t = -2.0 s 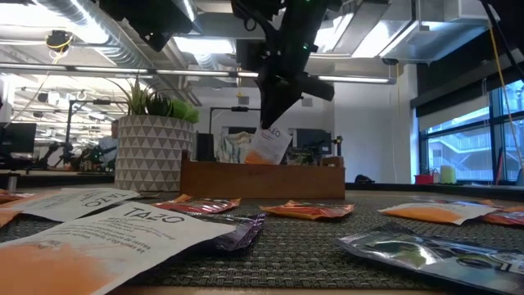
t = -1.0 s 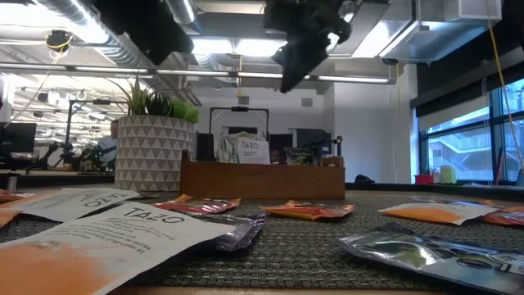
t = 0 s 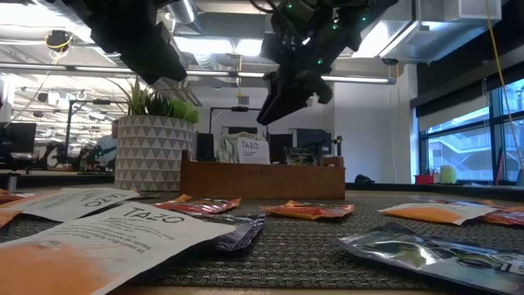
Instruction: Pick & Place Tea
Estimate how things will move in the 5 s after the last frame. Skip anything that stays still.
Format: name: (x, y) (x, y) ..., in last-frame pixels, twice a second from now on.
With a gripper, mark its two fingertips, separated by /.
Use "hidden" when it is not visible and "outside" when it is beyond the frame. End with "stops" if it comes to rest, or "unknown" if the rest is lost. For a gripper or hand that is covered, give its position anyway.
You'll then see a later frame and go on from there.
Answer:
robot's left gripper: (184, 76)/(184, 75) (184, 76)/(184, 75) (184, 76)/(183, 76) (185, 76)/(185, 76) (187, 75)/(186, 74) (196, 82)/(196, 82) (202, 159)/(202, 159) (212, 170)/(212, 170) (218, 164)/(218, 164) (239, 67)/(239, 66) (249, 30)/(248, 30)
robot's right gripper: (261, 125)/(258, 123) (260, 141)/(257, 140) (262, 145)/(260, 143) (262, 139)/(262, 138) (295, 112)/(295, 112) (292, 131)/(292, 130) (309, 164)/(308, 164) (323, 174)/(323, 173) (335, 163)/(334, 163) (359, 106)/(359, 107) (436, 168)/(436, 170)

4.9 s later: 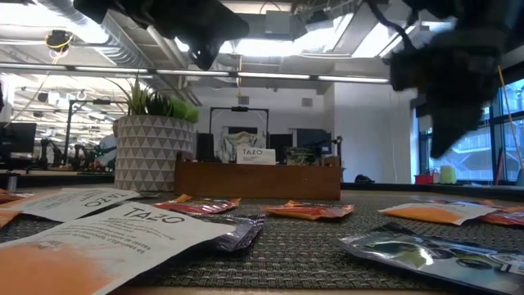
white and orange Tazo tea packet: (439, 212) (439, 212) (438, 212) (432, 212) (434, 206) (402, 193) (391, 211) stops
orange-red foil tea packet: (308, 210) (308, 210) (306, 210) (297, 211) (298, 211) (302, 211) stops
orange-red foil tea packet: (196, 205) (196, 205) (195, 205) (184, 205) stops
robot's left gripper: (247, 28)/(247, 28) (251, 32)/(251, 31) (251, 32)/(251, 31) (252, 34)/(252, 33) (252, 34)/(252, 33) (252, 34)/(252, 34) (258, 44)/(258, 43) (288, 80)/(288, 78) (349, 102)/(350, 100) (389, 181)/(390, 181) (365, 207)/(365, 207)
robot's right gripper: (434, 160)/(434, 161) (424, 160)/(428, 172) (443, 195)/(448, 206) (447, 222)/(449, 225) (444, 218)/(444, 218) (403, 171)/(403, 171) (373, 128)/(373, 128) (377, 127)/(375, 130) (374, 124)/(371, 136) (386, 154)/(390, 165) (394, 188)/(400, 198)

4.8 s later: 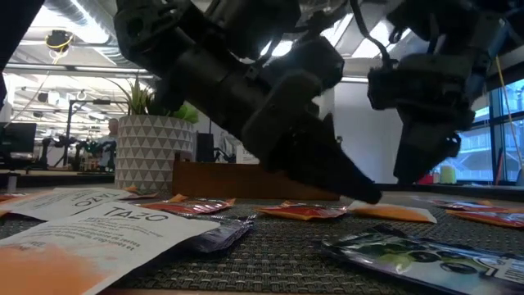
white and orange Tazo tea packet: (391, 211) (389, 208) (386, 207) (384, 202) (380, 196) (377, 189) (375, 185) (373, 182) (371, 180) (324, 140) (277, 99)
robot's left gripper: (374, 197)/(375, 198) (361, 208)/(361, 208) (358, 208)/(359, 208) (358, 209)/(358, 209) (356, 210)/(356, 210) (356, 211)/(356, 211) (356, 211)/(356, 212) (356, 211)/(356, 212) (351, 190)/(352, 190) (262, 24)/(262, 23) outside
robot's right gripper: (396, 180)/(401, 189) (404, 192)/(410, 207) (404, 192)/(411, 207) (389, 197)/(401, 214) (364, 172)/(372, 192) (340, 156)/(346, 175) (364, 151)/(363, 174) (370, 174)/(371, 186) (364, 166)/(364, 166) (320, 73)/(320, 73) (279, 95)/(279, 95)

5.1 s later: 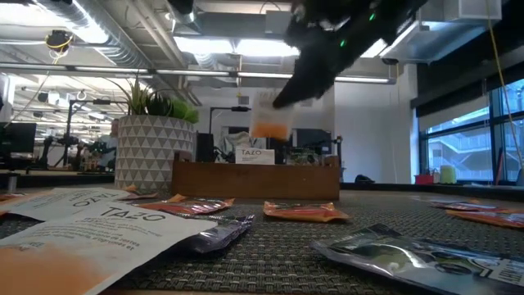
white and orange Tazo tea packet: (272, 116) (262, 147) (258, 150) (258, 162) (258, 166) stops
orange-red foil tea packet: (305, 211) (305, 211) (305, 211) (305, 211) (305, 211) (305, 211) (305, 211) (308, 207) (310, 205) (299, 180) (285, 149)
robot's left gripper: outside outside outside outside outside (229, 60)/(229, 60) (287, 138)/(287, 138) (280, 211)/(280, 211) (278, 218)/(278, 218) (279, 218)/(279, 218) (228, 17)/(228, 17)
robot's right gripper: (273, 108)/(273, 108) (263, 142)/(263, 142) (259, 145)/(259, 145) (258, 139)/(260, 138) (264, 111)/(265, 113) (282, 103)/(281, 110) (310, 140)/(314, 153) (321, 162)/(328, 178) (318, 190)/(327, 207) (322, 195)/(322, 196) (296, 119)/(296, 120)

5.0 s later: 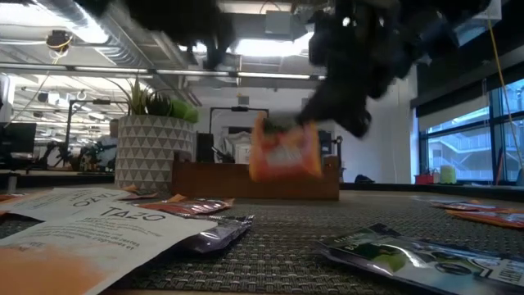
orange-red foil tea packet: (285, 149) (224, 105) (208, 154) (213, 158) (215, 166) stops
orange-red foil tea packet: (187, 206) (187, 206) (187, 206) (187, 206) (187, 206) (187, 206) (191, 204) (198, 202) (200, 189) (205, 130) (217, 134)
robot's left gripper: (228, 17)/(228, 17) outside outside outside outside (174, 118)/(174, 118) (154, 192)/(154, 192) (159, 217)/(159, 217) (144, 197)/(143, 197) outside outside
robot's right gripper: (296, 119)/(296, 120) (239, 93)/(239, 93) (221, 140)/(222, 140) (224, 145)/(225, 144) (221, 109)/(226, 111) (208, 124)/(214, 135) (216, 194)/(225, 203) (217, 193)/(225, 204) (226, 196)/(226, 197) (218, 99)/(218, 100) (231, 120)/(231, 120)

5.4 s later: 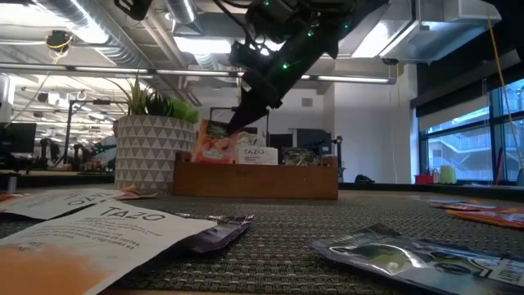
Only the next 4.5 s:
orange-red foil tea packet: (215, 147) (214, 156) (214, 163) (214, 167) stops
robot's left gripper: outside outside outside outside (258, 19)/(258, 19) (337, 68)/(337, 68) (316, 88)/(316, 88) (293, 46)/(293, 46) (291, 54)/(291, 54) (285, 68)/(285, 68)
robot's right gripper: (229, 131)/(230, 131) (225, 140)/(225, 140) (221, 137)/(223, 136) (240, 102)/(241, 104) (329, 98)/(329, 104) (401, 132)/(399, 139) (443, 167)/(440, 169) (461, 192)/(462, 193) (474, 216)/(474, 216) (474, 216)/(474, 216)

